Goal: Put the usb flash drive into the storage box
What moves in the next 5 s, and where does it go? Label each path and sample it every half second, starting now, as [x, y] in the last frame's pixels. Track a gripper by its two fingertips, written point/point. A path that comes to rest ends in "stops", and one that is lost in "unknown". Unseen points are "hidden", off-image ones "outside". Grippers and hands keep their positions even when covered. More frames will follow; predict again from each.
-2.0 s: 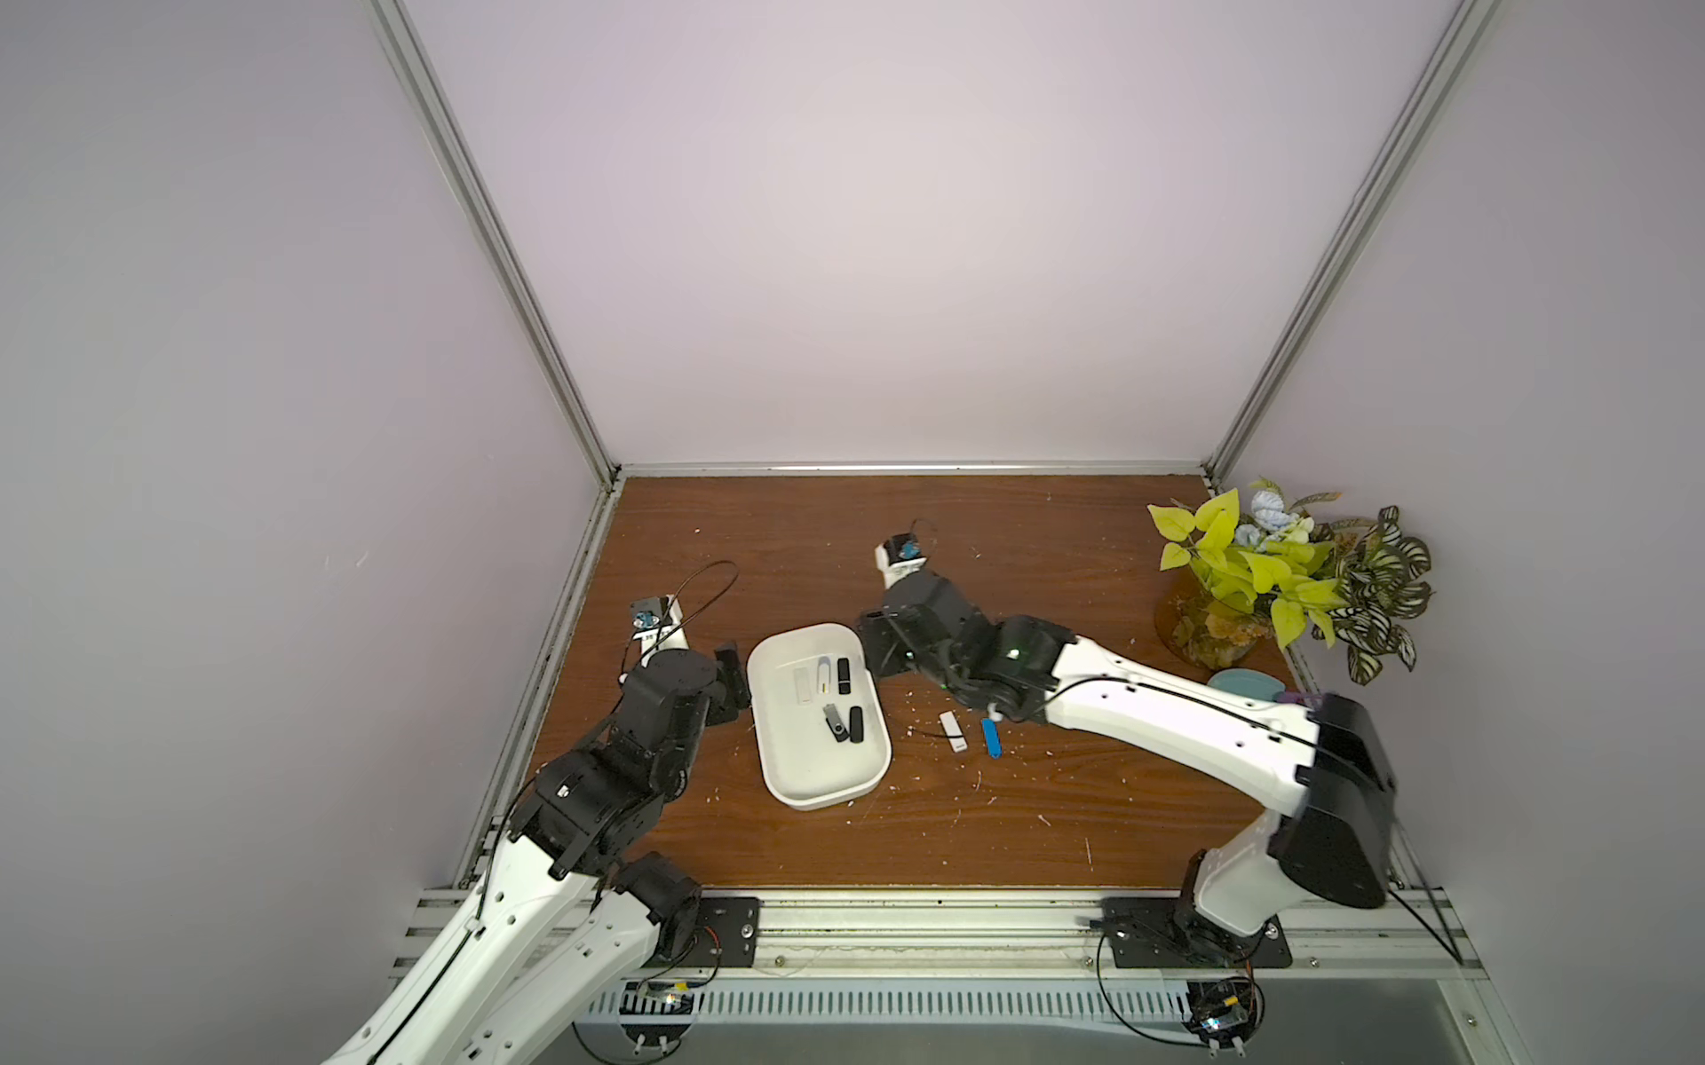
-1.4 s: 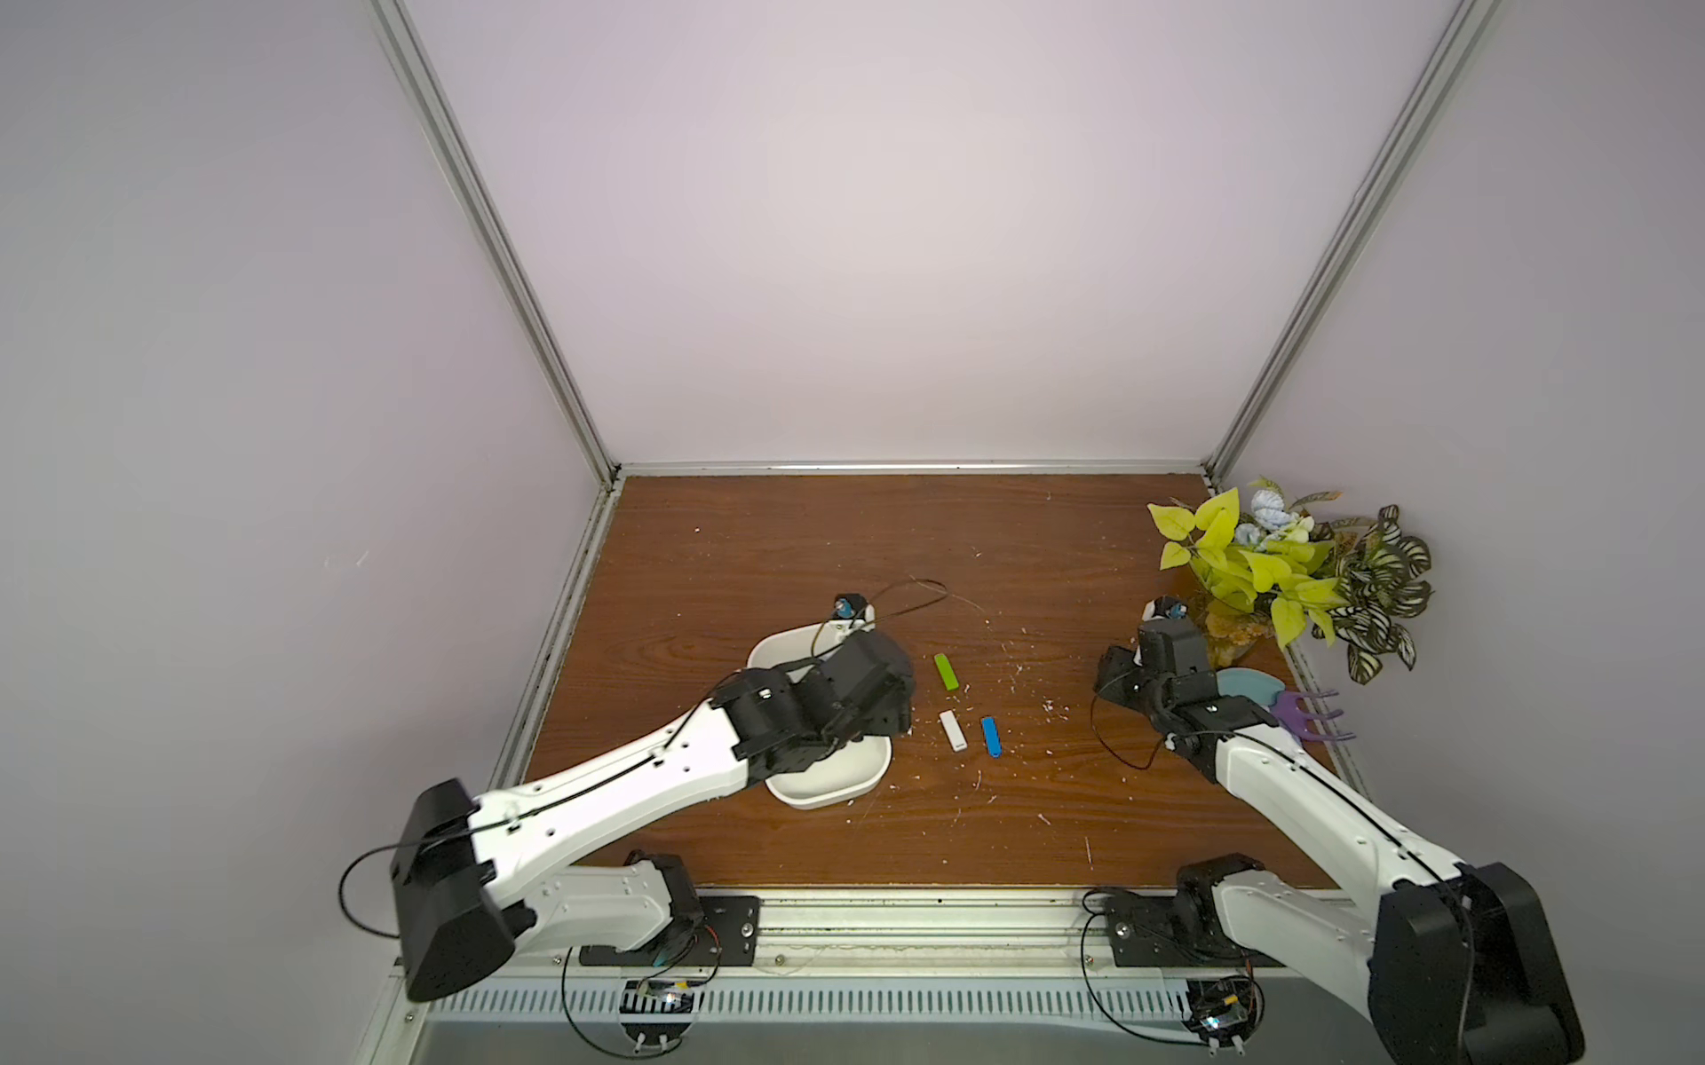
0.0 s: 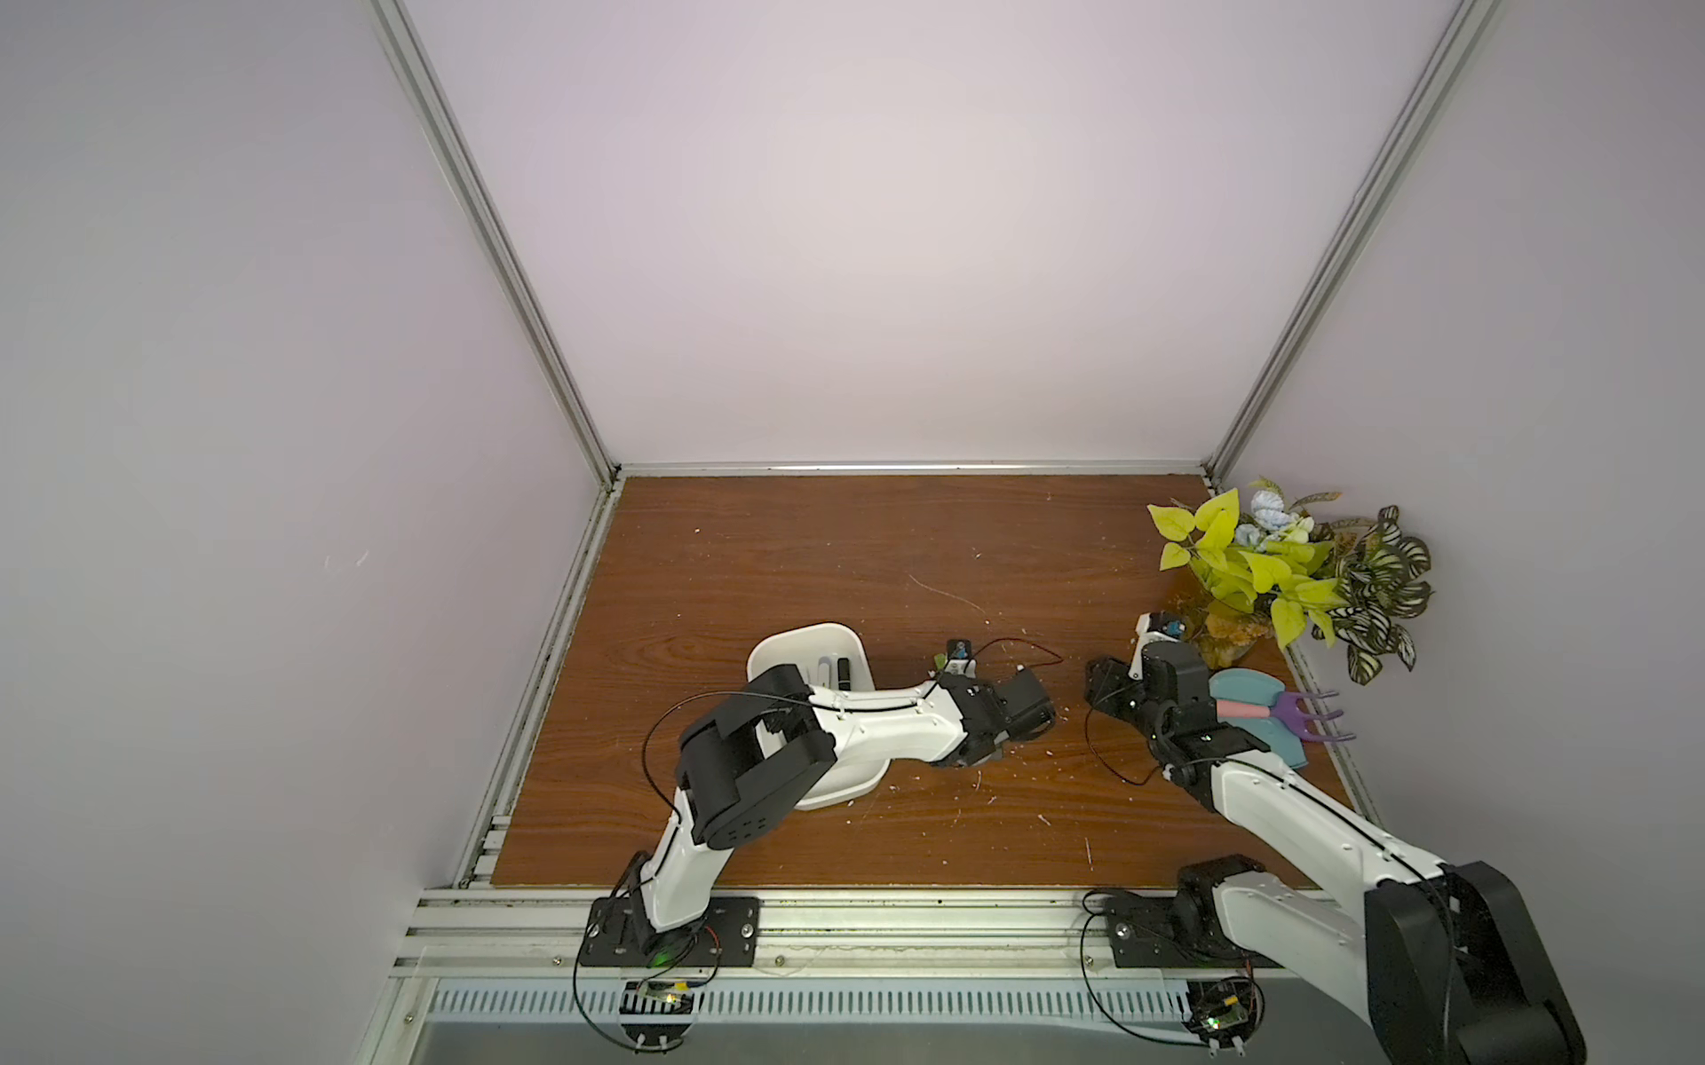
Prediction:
robot's left gripper: [951, 731]/[963, 730] [951, 714]/[957, 714] [809, 706]/[815, 705] [808, 734]/[813, 732] [809, 745]/[814, 744] [812, 734]/[817, 733] [803, 735]/[831, 728] [771, 653]/[822, 642] [715, 665]/[770, 654] stops
robot's right gripper: [1089, 664]/[1117, 675] [1088, 663]/[1116, 674] [1085, 662]/[1113, 674] [1081, 667]/[1109, 678] [1078, 669]/[1106, 679] [1078, 668]/[1106, 679] [1078, 668]/[1106, 679] [1014, 659]/[1046, 662] [930, 682]/[964, 675] [936, 668]/[953, 664] [933, 662]/[943, 660]

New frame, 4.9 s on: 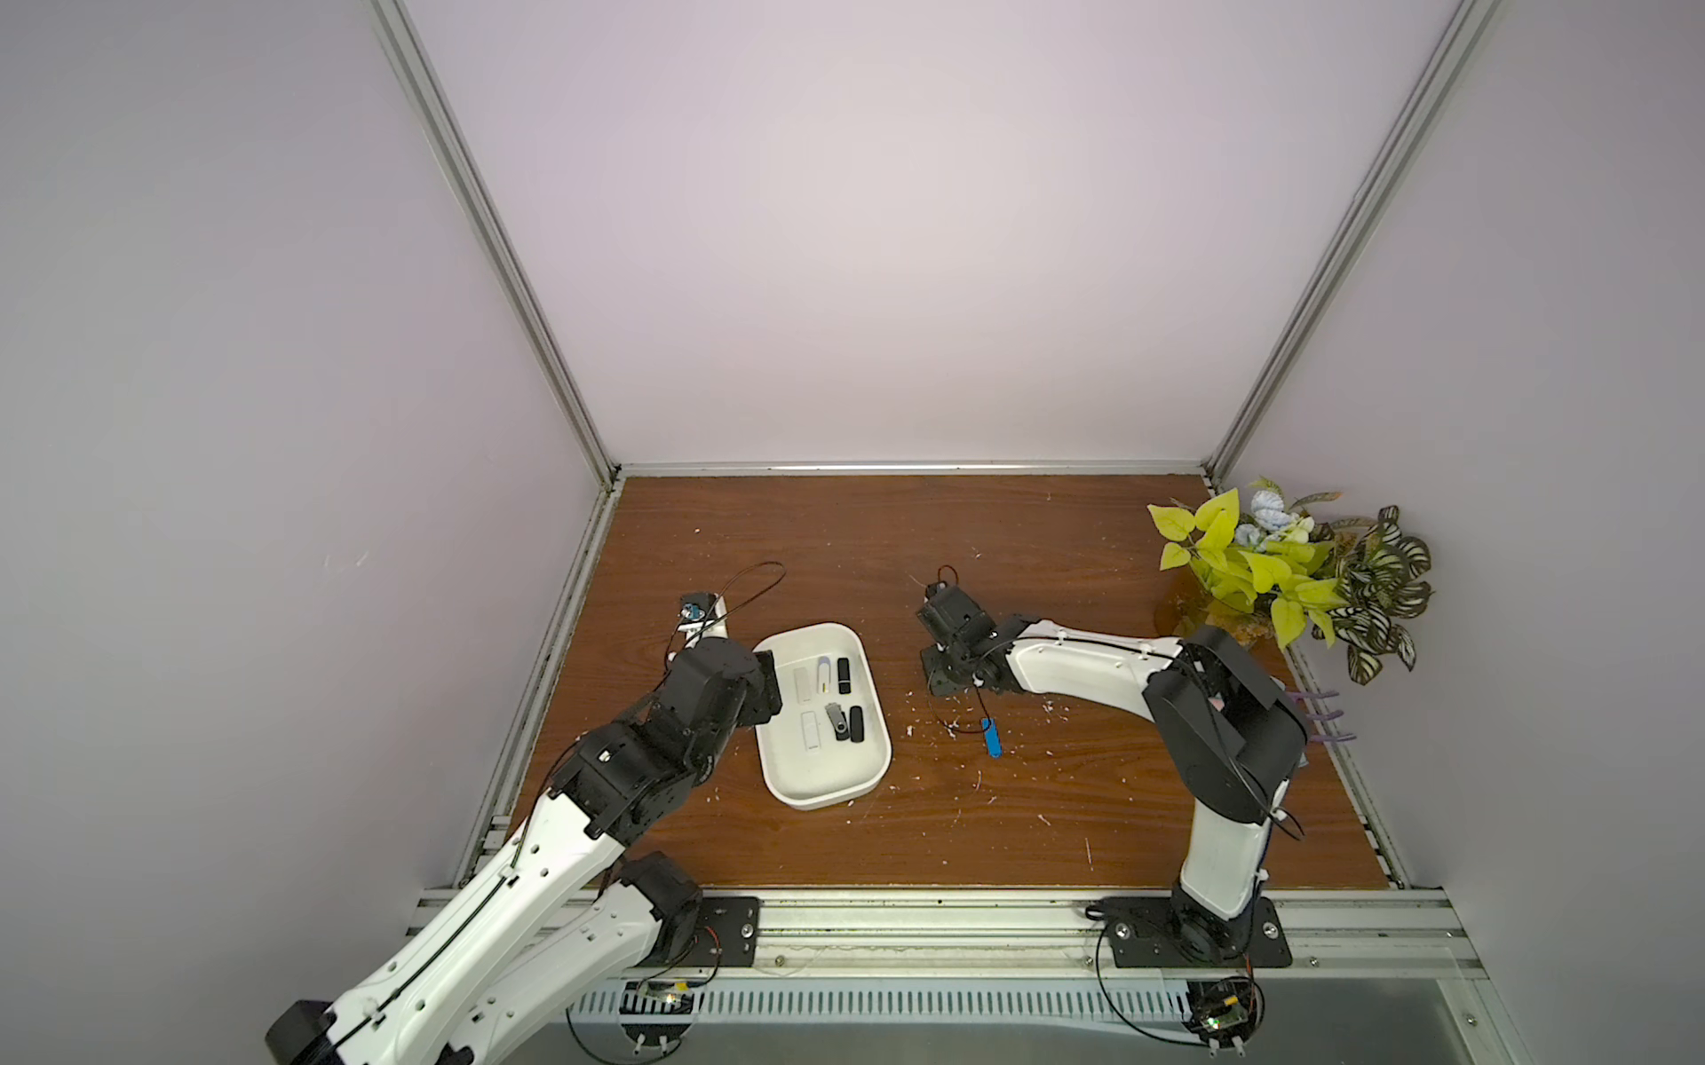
green usb flash drive: hidden [823, 642] hidden hidden hidden [775, 698] stops
blue usb flash drive: [991, 735] [991, 735] [991, 735] [991, 735] [991, 735] [991, 735] [991, 735] hidden hidden hidden [874, 652]
robot's right gripper: [937, 666]/[947, 664] [818, 642]/[829, 640] [775, 679]/[785, 677] [767, 689]/[778, 687] [761, 689]/[777, 686] [772, 664]/[793, 659] [952, 625]/[984, 623] [979, 732]/[1007, 727] [974, 741]/[993, 737] [974, 730]/[985, 728] [867, 659]/[876, 657]

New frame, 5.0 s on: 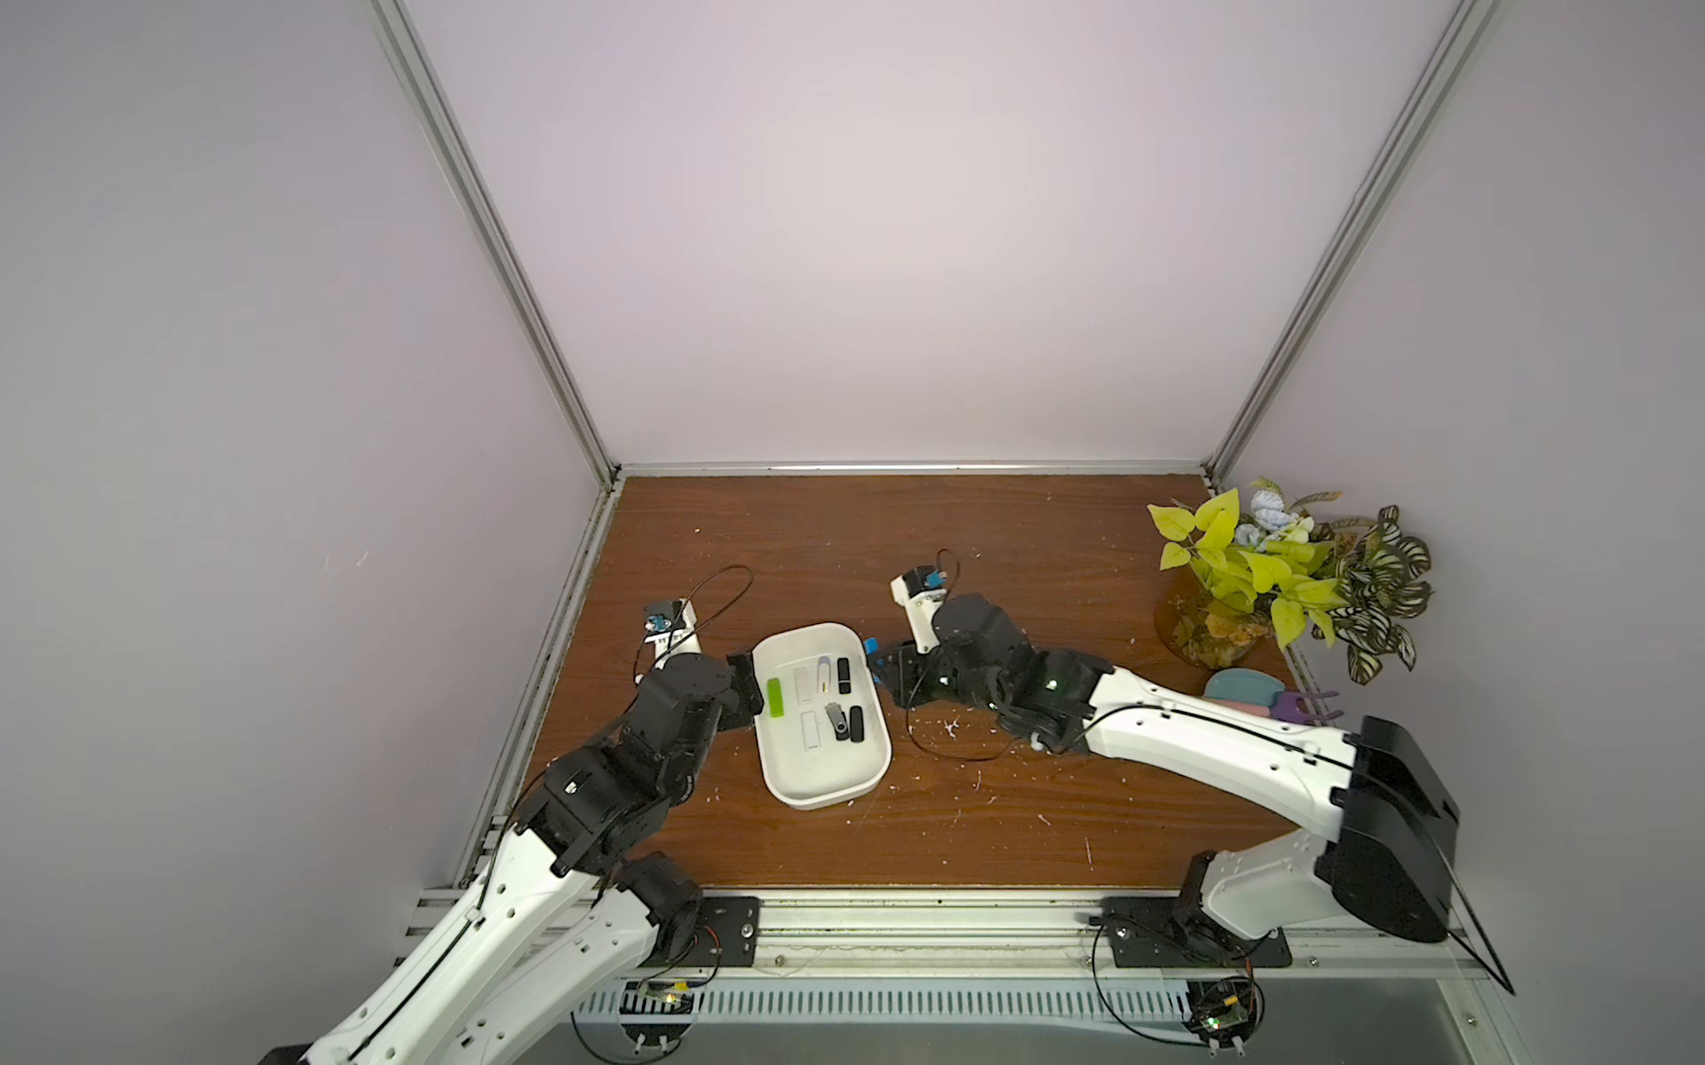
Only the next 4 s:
blue usb flash drive: [874, 652] hidden hidden hidden [791, 751] stops
robot's left gripper: [694, 666]/[749, 651] [691, 666]/[746, 651] [691, 666]/[746, 651] [692, 666]/[747, 651] [688, 668]/[747, 650] [638, 651]/[705, 617] [643, 657]/[709, 638] [653, 629]/[717, 616] [656, 624]/[720, 613]
robot's right gripper: [867, 659]/[876, 657] [779, 726]/[788, 723] [773, 732]/[784, 730] [763, 744]/[782, 740] [791, 671]/[816, 665] [1053, 627]/[1121, 630] [1101, 623]/[1171, 630] [1132, 631]/[1201, 643] [1126, 613]/[1193, 624]

